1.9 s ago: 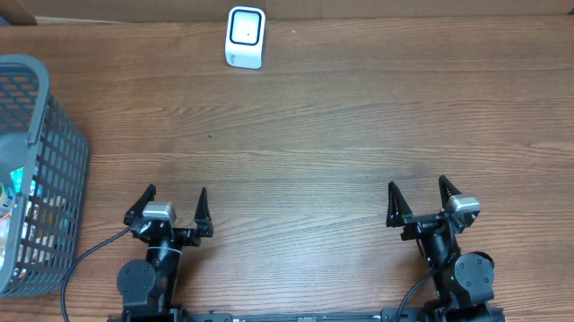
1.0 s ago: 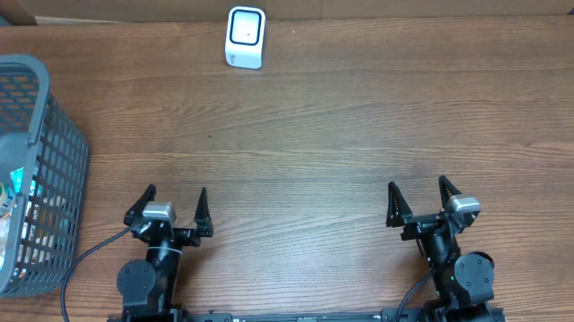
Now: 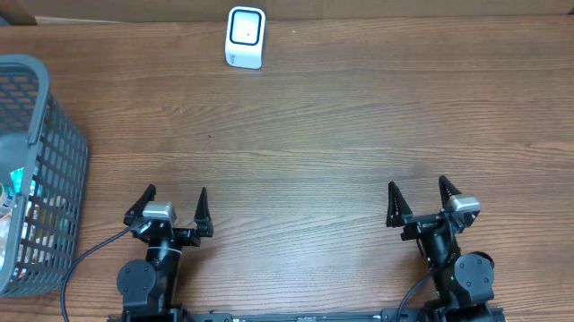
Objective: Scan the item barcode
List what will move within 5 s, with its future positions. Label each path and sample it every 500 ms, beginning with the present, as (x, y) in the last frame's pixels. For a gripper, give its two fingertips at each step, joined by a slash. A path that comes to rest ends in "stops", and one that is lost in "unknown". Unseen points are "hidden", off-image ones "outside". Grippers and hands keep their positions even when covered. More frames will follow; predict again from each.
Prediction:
robot's left gripper: (155, 187)/(202, 189) (155, 187)/(202, 189) (155, 187)/(202, 189) (155, 187)/(202, 189) (152, 184)/(201, 187) (136, 143)/(191, 148) (133, 79)/(187, 80) outside/(37, 33) outside outside outside

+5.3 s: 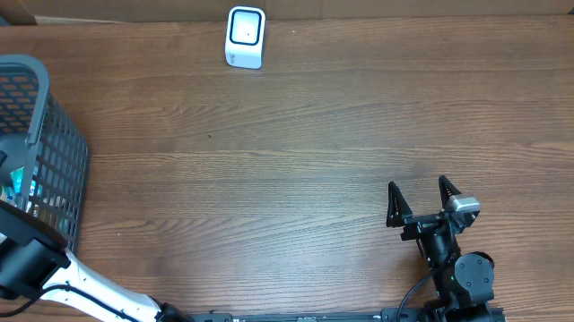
green-lidded jar: (3, 198) (3, 198) (3, 198) (5, 188) hidden (223, 95) (276, 130) (286, 136) (289, 140) stops
robot's left gripper: outside outside/(2, 180) outside outside (19, 75)/(47, 52) (210, 94)/(238, 90) (269, 122)/(293, 123) (271, 126)/(293, 129) (279, 133)/(301, 138) (273, 133)/(308, 140) (260, 109)/(299, 113)

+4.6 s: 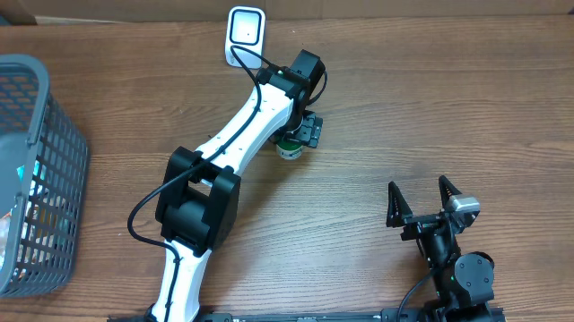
brown and white snack pouch: (7, 234) (7, 234) (7, 234) (7, 234) (7, 234) (5, 222) (4, 209) (115, 103) (182, 133) (234, 168) (239, 177)
robot's left gripper: (273, 133)/(309, 140) (247, 97)/(288, 99) (31, 105)/(78, 71) outside (20, 236)/(41, 195) (38, 230)/(43, 222) outside (43, 76)/(44, 76) (227, 116)/(227, 116) (235, 166)/(267, 164) (231, 128)/(268, 123)

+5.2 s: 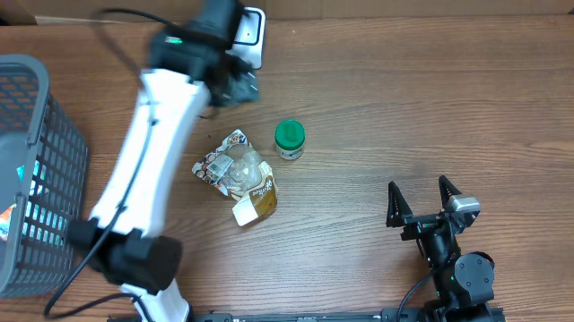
teal wrapped packet: (43, 224) hidden (43, 224) (43, 224) (44, 224) (59, 203) (96, 150) (133, 97) (158, 120) (181, 162) (184, 170)
robot's left gripper: (200, 99)/(242, 89) (41, 90)/(79, 52) outside (1, 216)/(17, 175) (40, 245)/(56, 213) (45, 231)/(45, 230) outside (109, 87)/(109, 87) (205, 136)/(205, 136) (193, 168)/(193, 168) (169, 166)/(199, 162)

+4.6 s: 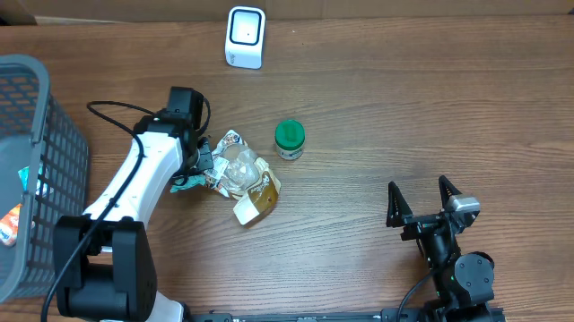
small teal tissue pack: (34, 180) hidden hidden (34, 180) (34, 180) (34, 180) (29, 173) (21, 118) (117, 84) (200, 161) (205, 191)
robot's left gripper: (188, 167)/(189, 167) (167, 166)/(199, 162) (89, 81)/(131, 63) outside (7, 177)/(35, 153) (34, 186)/(52, 172) (41, 179)/(42, 178) outside (137, 81)/(138, 81) (207, 156)/(207, 156) (203, 185)/(212, 182)

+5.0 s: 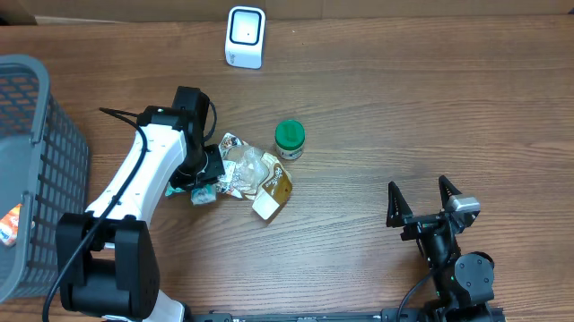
small teal tissue pack: (205, 191) (207, 201) (209, 210) stops
small orange packet: (11, 224) (11, 224) (11, 224) hidden hidden hidden hidden hidden (146, 83) (231, 125) (251, 137)
robot's left gripper: (203, 185)/(212, 182) (167, 123)/(194, 116) outside outside/(9, 172) (3, 229)/(28, 201) (15, 227)/(30, 211) (15, 212)/(15, 212) outside (177, 83)/(177, 83) (257, 124)/(258, 124) (246, 129)/(265, 129)

